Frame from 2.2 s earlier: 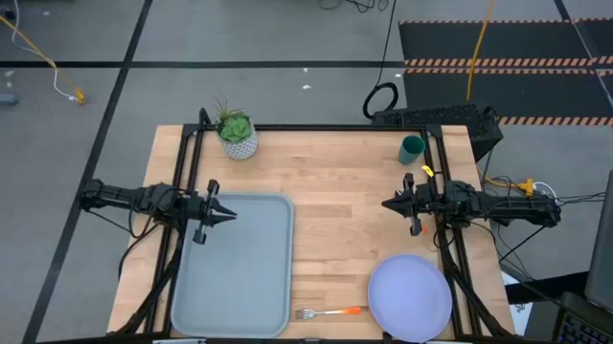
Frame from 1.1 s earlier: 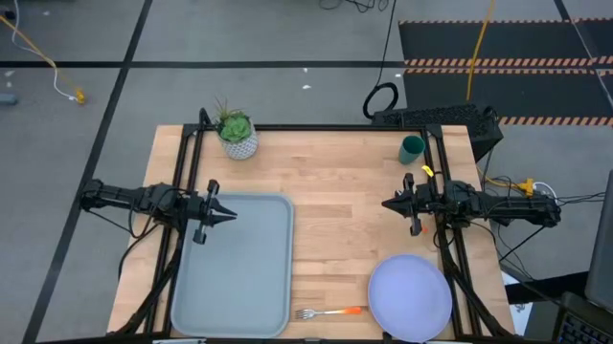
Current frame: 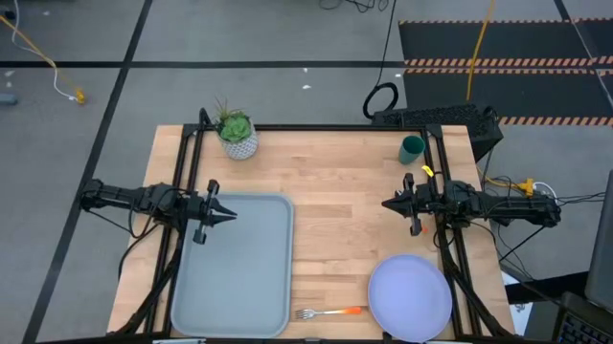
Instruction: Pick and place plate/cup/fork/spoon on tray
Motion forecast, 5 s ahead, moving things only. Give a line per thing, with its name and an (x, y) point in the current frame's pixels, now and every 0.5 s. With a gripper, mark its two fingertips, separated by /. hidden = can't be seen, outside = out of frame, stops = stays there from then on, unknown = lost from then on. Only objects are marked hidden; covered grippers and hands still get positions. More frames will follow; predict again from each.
robot's left gripper: (237, 216)/(236, 218) (237, 216)/(236, 218) (236, 215)/(235, 217) (233, 210)/(232, 213) (232, 209)/(231, 212) (230, 182)/(230, 185) (234, 178)/(234, 181) (251, 182)/(251, 185) (251, 188)/(251, 191) (247, 190)/(247, 193) (246, 195)/(246, 198)
robot's right gripper: (381, 205)/(381, 205) (381, 205)/(381, 205) (381, 205)/(381, 205) (381, 205)/(381, 205) (382, 203)/(382, 203) (383, 199)/(383, 189) (364, 196)/(364, 182) (331, 201)/(331, 187) (314, 213)/(309, 200) (307, 233)/(297, 224) (304, 236)/(293, 233)

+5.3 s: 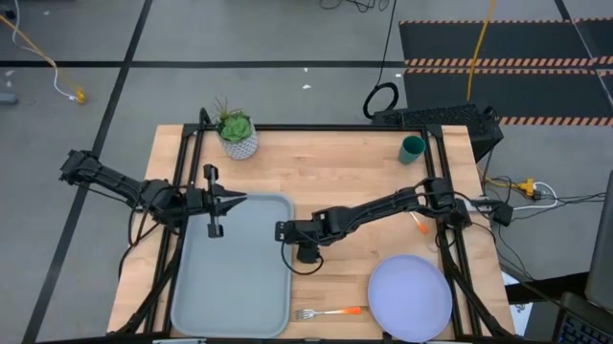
gray-blue tray: (234, 265) (234, 265) (234, 265) (234, 265) (238, 256) (255, 239) (276, 229) (293, 219) (303, 213) stops
robot's right gripper: (295, 237)/(285, 235) (294, 236)/(284, 235) (294, 235)/(285, 234) (292, 234)/(288, 233) (295, 226)/(295, 226) (319, 220)/(318, 219) (334, 226)/(334, 226) (346, 241)/(345, 240) (343, 251)/(343, 251) (341, 249)/(336, 241) (339, 248)/(335, 235)

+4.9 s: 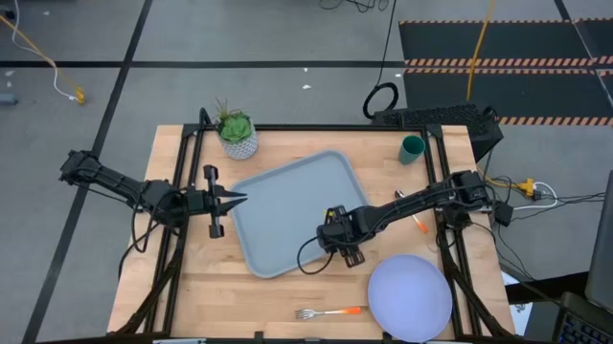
robot's right gripper: (339, 246)/(334, 233) (333, 251)/(332, 238) (344, 252)/(341, 239) (339, 250)/(339, 243) (339, 252)/(339, 249) (336, 263)/(336, 261) (333, 270)/(333, 269) (328, 271)/(327, 267) stops

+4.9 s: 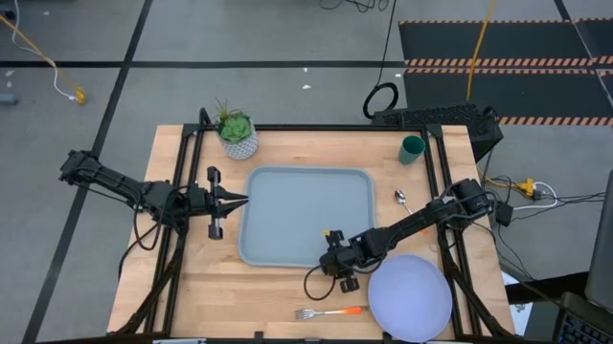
lavender plate: (410, 298) (410, 298) (410, 298) (410, 298) (410, 298) (410, 298) (410, 298) (405, 299) (394, 302) (383, 305) (338, 283)
robot's right gripper: (330, 270)/(328, 263) (334, 276)/(332, 269) (329, 281)/(327, 273) (338, 274)/(336, 266) (389, 252)/(388, 244) (402, 258)/(401, 250) (401, 255)/(401, 249) (407, 257)/(407, 254) (410, 260)/(410, 260) (400, 264)/(400, 264) (342, 240)/(342, 240)

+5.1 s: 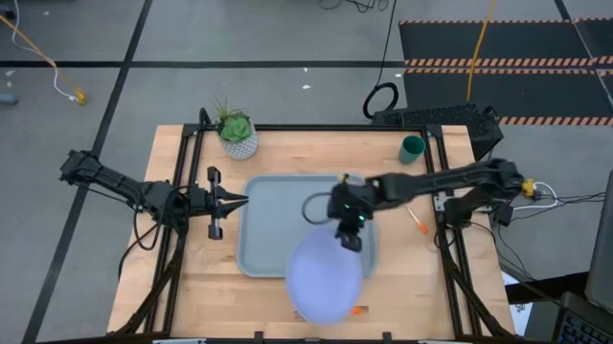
lavender plate: (325, 275) (308, 241) (302, 226) (303, 228) stops
robot's right gripper: (334, 235)/(334, 235) (318, 207)/(318, 207) (313, 193)/(313, 193) (312, 195)/(312, 193) (312, 193)/(313, 190) (313, 190)/(313, 187) (325, 193)/(324, 189) (359, 215)/(360, 211) (368, 187)/(370, 183) (375, 157)/(380, 151) (393, 144)/(401, 137)

